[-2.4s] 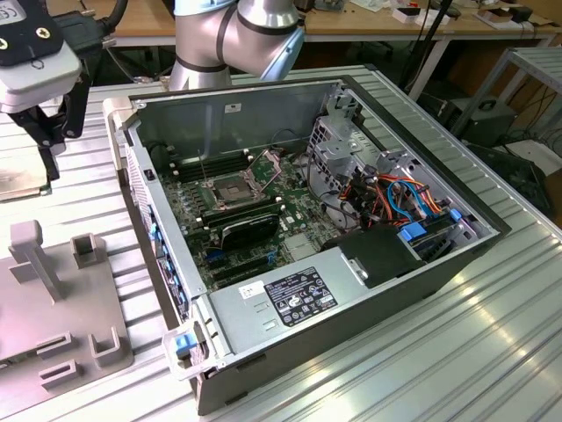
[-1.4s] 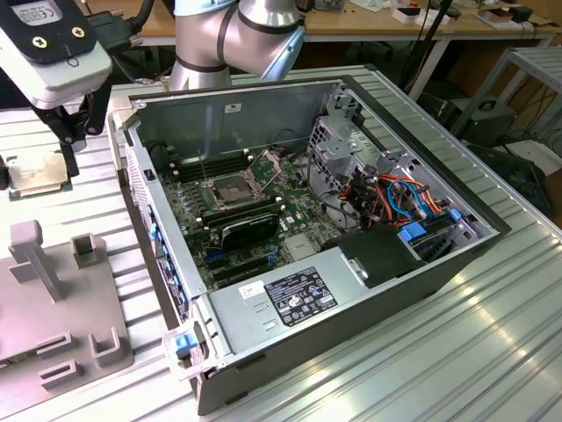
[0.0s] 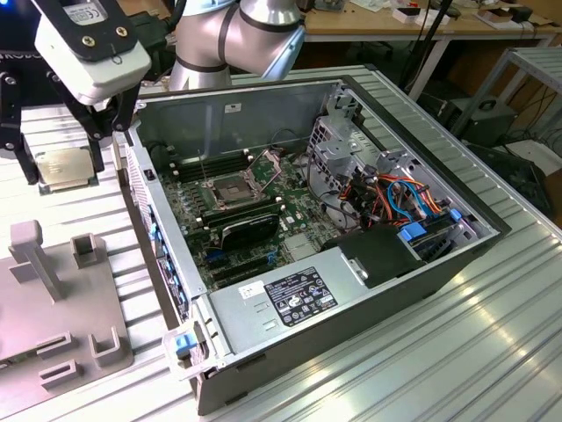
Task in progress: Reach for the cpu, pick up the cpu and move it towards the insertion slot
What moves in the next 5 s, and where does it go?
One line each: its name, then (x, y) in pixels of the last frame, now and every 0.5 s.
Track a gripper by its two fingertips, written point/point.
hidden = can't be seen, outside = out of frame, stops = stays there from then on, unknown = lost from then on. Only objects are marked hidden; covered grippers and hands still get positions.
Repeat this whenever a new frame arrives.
square silver CPU chip: (66, 169) (75, 168) (84, 166) (93, 165) (101, 164) (109, 162) (116, 161) (124, 159) (132, 158) (140, 156) (147, 155)
gripper: (99, 173)/(43, 182) (109, 171)/(55, 180) (116, 170)/(62, 179) (123, 169)/(70, 178) (129, 168)/(78, 176) (137, 166)/(86, 175) (145, 165)/(95, 173) (152, 164)/(103, 172) (158, 162)/(110, 170) (165, 161)/(118, 169) (173, 160)/(126, 167)

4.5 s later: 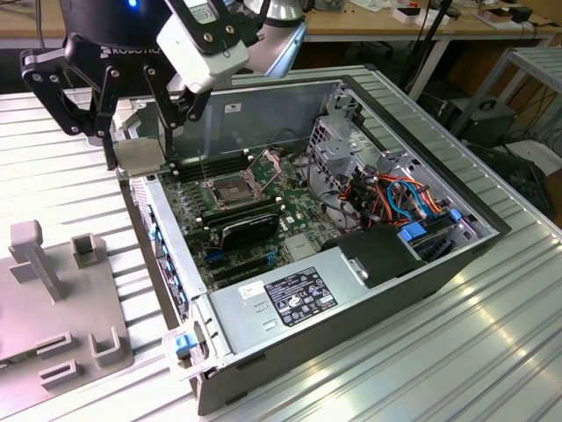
square silver CPU chip: (140, 156) (147, 155) (152, 154) (157, 153) (167, 149) (176, 145) (185, 141) (193, 134) (201, 127) (209, 120) (214, 116)
gripper: (165, 161)/(118, 169) (173, 160)/(126, 167) (174, 160)/(128, 167) (180, 158)/(135, 166) (193, 155)/(149, 162) (202, 150)/(160, 157) (207, 145)/(166, 151) (214, 138)/(174, 144) (223, 129)/(185, 134) (228, 125)/(191, 129) (233, 121)/(197, 125)

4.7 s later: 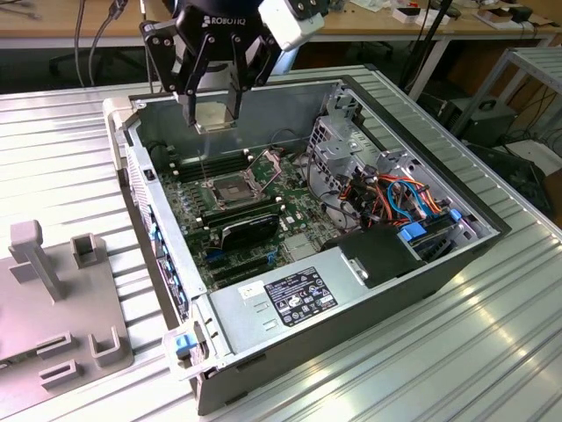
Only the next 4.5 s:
square silver CPU chip: (212, 117) (215, 115) (217, 113) (219, 111) (222, 108) (228, 105) (235, 102) (239, 98) stops
gripper: (230, 123)/(194, 128) (234, 119)/(198, 124) (237, 115)/(202, 119) (238, 116)/(202, 119) (238, 115)/(202, 119) (244, 111)/(210, 114) (250, 107)/(218, 110) (254, 104)/(224, 107) (256, 101)/(227, 104) (256, 101)/(228, 104)

